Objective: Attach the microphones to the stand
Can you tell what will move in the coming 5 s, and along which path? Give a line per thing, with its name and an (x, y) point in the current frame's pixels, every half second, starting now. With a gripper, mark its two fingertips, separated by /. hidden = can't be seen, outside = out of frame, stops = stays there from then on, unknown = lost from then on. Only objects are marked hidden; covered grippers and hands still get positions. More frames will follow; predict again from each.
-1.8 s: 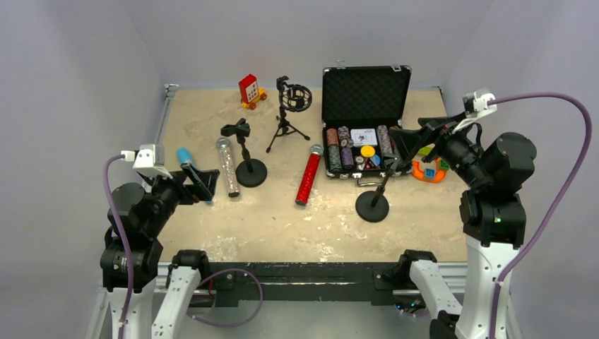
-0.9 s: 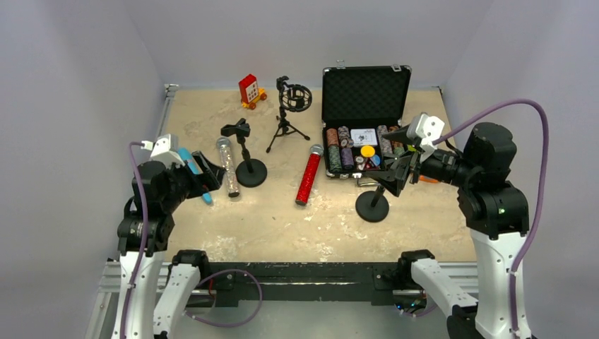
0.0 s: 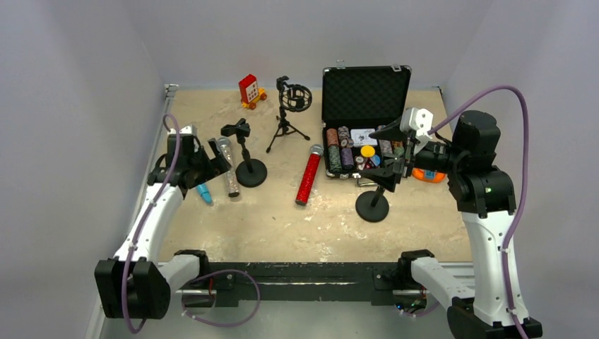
silver glitter microphone: (227, 167) (227, 167) (227, 167) (227, 167) (227, 168) (211, 162) (189, 137) (231, 109) (299, 97) (324, 94) (325, 97)
robot's left gripper: (206, 177)/(229, 166) (211, 168)/(231, 156) (216, 165)/(232, 157) (222, 165)/(231, 161) (222, 170)/(232, 164) (211, 167)/(221, 163) (174, 146)/(186, 141) (225, 107)/(236, 114) (310, 97)/(318, 104) (327, 98)/(334, 106) (323, 101)/(335, 118)
robot's right gripper: (360, 170)/(369, 135) (359, 171)/(368, 136) (359, 171)/(368, 136) (359, 170)/(368, 136) (360, 175)/(369, 139) (361, 179)/(368, 143) (359, 173)/(364, 138) (347, 172)/(346, 135) (329, 151)/(328, 119) (324, 147)/(324, 126) (324, 150)/(323, 139)

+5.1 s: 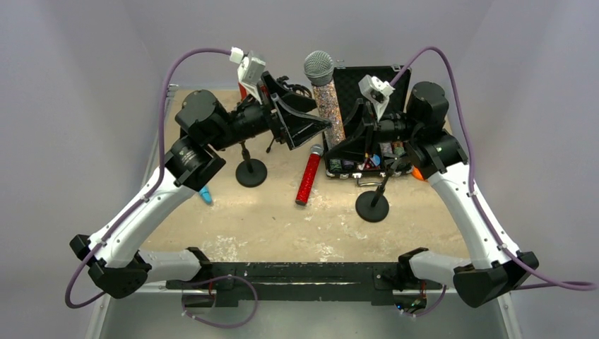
silver glitter microphone: (325, 99) (325, 104) (324, 105) (274, 83) (291, 46) (296, 45) (297, 49) (297, 53) stops
robot's left gripper: (320, 103)/(331, 121) (332, 104)/(341, 120) (335, 109)/(340, 118) (282, 81)/(291, 89) (291, 42)/(302, 47) (294, 42)/(305, 47) (297, 48)/(308, 53) (294, 51)/(305, 56) (294, 52)/(305, 57) stops
robot's right gripper: (325, 153)/(324, 142) (326, 159)/(324, 148) (327, 161)/(324, 150) (346, 160)/(347, 129) (349, 163)/(353, 131) (350, 160)/(355, 129) (348, 156)/(354, 127) (335, 136)/(342, 110) (314, 118)/(323, 96) (308, 118)/(318, 99) (305, 117)/(313, 99)

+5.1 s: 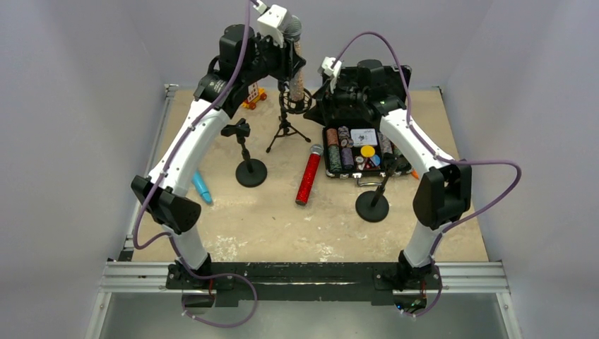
robot's right gripper: (304, 116)/(312, 98) (300, 112)/(307, 94) (299, 113)/(306, 96) (299, 112)/(306, 96) (299, 113)/(307, 97) (299, 113)/(307, 97) (299, 112)/(307, 97) (299, 112)/(309, 94) (302, 110)/(312, 92) (302, 79)/(314, 75) (302, 86)/(313, 91)

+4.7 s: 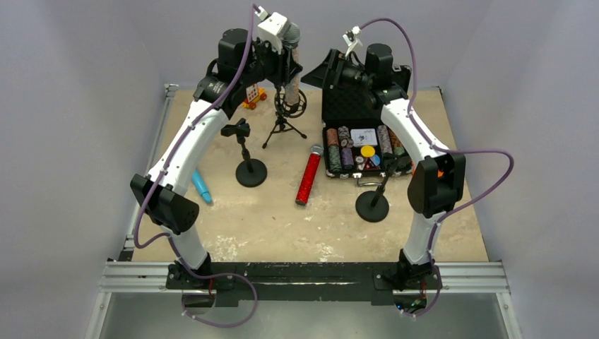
robot's left gripper: (291, 61)/(300, 67) (290, 58)/(300, 65) (290, 59)/(300, 65) (291, 59)/(300, 66) (292, 62)/(300, 71) (292, 59)/(300, 68) (292, 59)/(300, 67) (291, 60)/(300, 66) (292, 61)/(302, 67) (285, 67)/(295, 72) (281, 71)/(292, 75)
robot's right gripper: (301, 80)/(313, 83) (302, 88)/(312, 94) (301, 98)/(307, 103) (301, 98)/(301, 98) stops

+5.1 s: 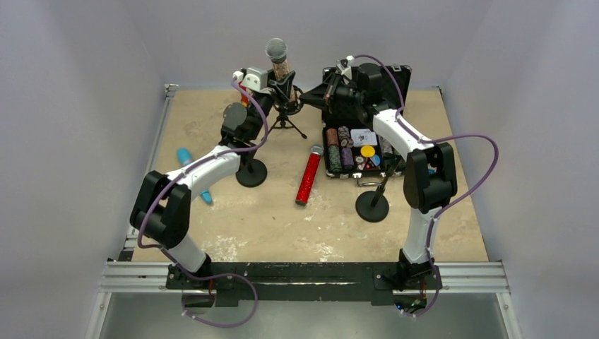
silver glitter microphone: (282, 70) (283, 74) (282, 66) (287, 67) (291, 68) (291, 68) (289, 67) (287, 72) (288, 80) (290, 93) (289, 96)
robot's left gripper: (283, 71)/(294, 75) (287, 77)/(297, 82) (286, 82)/(299, 88) (282, 92)/(299, 101) (276, 93)/(296, 105) (280, 65)/(301, 81) (286, 59)/(301, 70) (288, 69)/(297, 76) (287, 76)/(296, 79) (290, 92)/(298, 98) (286, 89)/(298, 95)

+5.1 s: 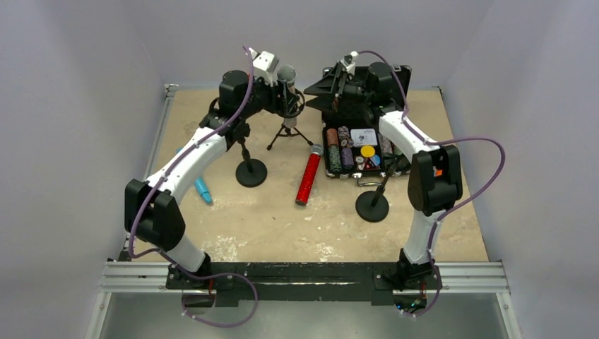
robot's left gripper: (282, 89)/(298, 97) (264, 90)/(289, 98) (240, 95)/(268, 105) (231, 146)/(256, 158) (260, 187)/(280, 200) (281, 187)/(305, 195) (289, 179)/(312, 188) (242, 151)/(268, 163) (209, 123)/(236, 134) (228, 120)/(244, 135) (236, 133)/(237, 135)
robot's right gripper: (305, 91)/(306, 103) (311, 90)/(315, 96) (326, 99)/(332, 91) (348, 134)/(358, 104) (364, 183)/(374, 147) (369, 181)/(381, 147) (368, 180)/(379, 148) (368, 179)/(378, 146) (365, 181)/(370, 145) (357, 180)/(359, 144) (352, 183)/(351, 147)

